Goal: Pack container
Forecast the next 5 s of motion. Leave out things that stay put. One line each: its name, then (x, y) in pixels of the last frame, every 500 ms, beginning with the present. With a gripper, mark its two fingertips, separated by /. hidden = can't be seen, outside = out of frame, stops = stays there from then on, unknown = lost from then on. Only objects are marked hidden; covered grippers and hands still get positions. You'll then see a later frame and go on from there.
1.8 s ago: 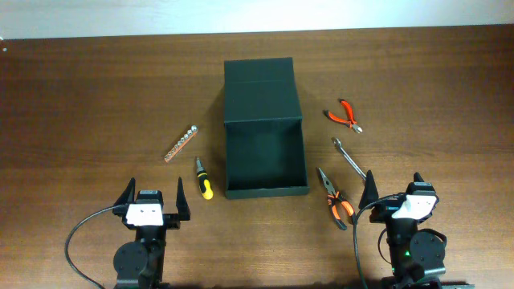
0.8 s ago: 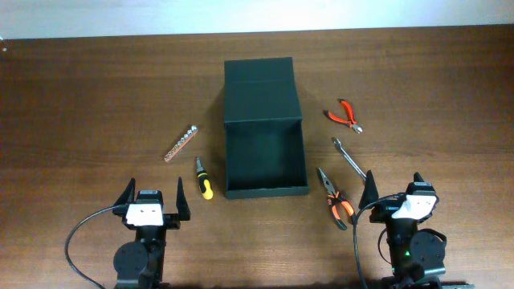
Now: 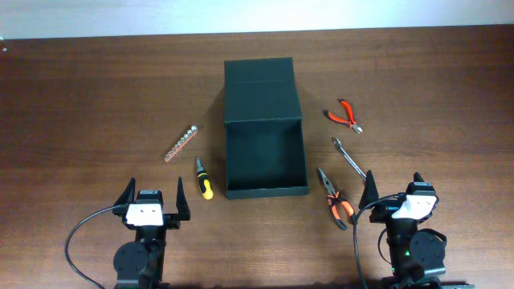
robot's right gripper: (370, 172)/(413, 174) (374, 160)/(419, 161) (368, 117)/(414, 117) (353, 99)/(395, 98) (353, 94)/(393, 94) (350, 97)/(388, 98) (350, 102)/(386, 103) (349, 86)/(385, 88) (341, 96)/(374, 99) (340, 105)/(368, 107) (342, 105)/(366, 107)

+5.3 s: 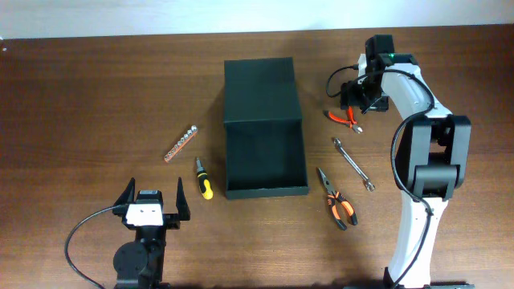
small red-handled cutters: (345, 117) (345, 117) (346, 117) (346, 117) (341, 117) (341, 115) (341, 101) (302, 114) (270, 139) (272, 153) (271, 157)
robot's right gripper: (342, 105)/(366, 107) (342, 104)/(366, 106) (342, 105)/(366, 106) (346, 106)/(358, 106) (345, 107)/(345, 107) (346, 110)/(346, 110) (348, 88)/(348, 88) (296, 105)/(297, 105) (263, 126)/(264, 126) (267, 142)/(267, 142) (267, 147)/(267, 147)

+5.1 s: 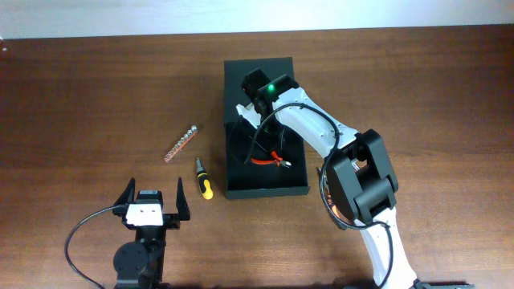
silver wrench: (353, 164) (353, 164) (353, 164) (353, 164) (353, 164) (353, 164) (353, 164) (353, 164) (353, 164) (352, 164) (346, 150)
robot's right gripper: (267, 147)/(267, 147) (265, 151)/(271, 146) (261, 129)/(286, 107) (306, 111)/(342, 91) (325, 141)/(363, 126) (334, 158)/(371, 150) (338, 157)/(375, 152) (337, 163)/(366, 159) (347, 163)/(352, 162) (350, 165)/(350, 165) (352, 144)/(352, 144)

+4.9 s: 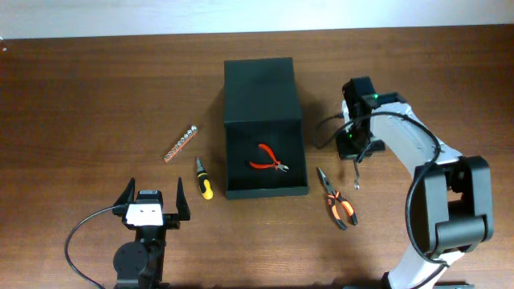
silver wrench: (353, 157) (315, 123) (273, 137) (267, 146) (261, 155) (253, 167) (251, 171) stops
robot's right gripper: (352, 153)/(352, 153) (309, 120)/(310, 120) (268, 135)/(268, 135) (259, 150)/(259, 150) (259, 150)/(259, 149) (257, 149)/(258, 147) (265, 149)/(285, 130) (312, 160)/(338, 148) (325, 207)/(358, 205) (333, 219)/(368, 225) (343, 210)/(378, 220)

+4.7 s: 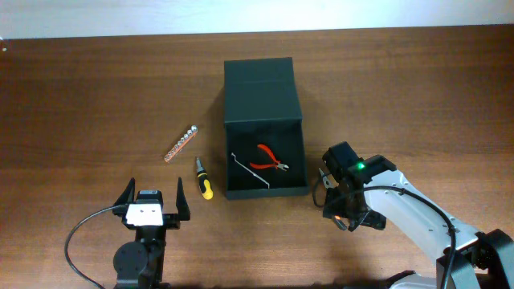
orange and black needle-nose pliers: (337, 201) (337, 201) (337, 201) (337, 201) (336, 196) (335, 182) (331, 150) (303, 132) (269, 144) (266, 150) (267, 153)
robot's right gripper: (335, 214)/(369, 222) (351, 207)/(386, 217) (341, 207)/(376, 207) (344, 212)/(370, 211) (347, 212)/(362, 211) (352, 214)/(353, 214) (350, 158)/(351, 158) (315, 137)/(315, 137) (287, 150)/(287, 150) (287, 156)/(287, 155) (283, 154)/(286, 150)

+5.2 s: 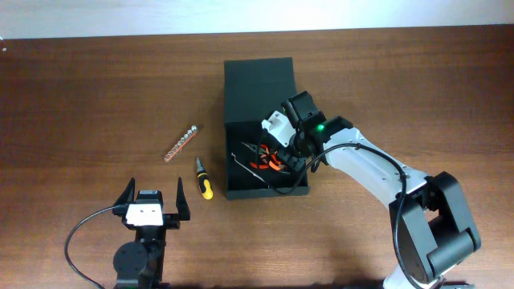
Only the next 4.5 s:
robot's left gripper: (135, 181)/(179, 180) (135, 181)/(179, 180) (135, 181)/(179, 180) (135, 181)/(179, 180) (135, 181)/(179, 180) (135, 181)/(179, 180) (135, 181)/(179, 180) (140, 175)/(185, 178) (135, 153)/(182, 158) (128, 114)/(173, 109)
robot's right gripper: (282, 154)/(287, 147) (273, 148)/(294, 124) (330, 139)/(368, 112) (360, 197)/(406, 172) (371, 222)/(420, 198) (371, 224)/(419, 201) stops

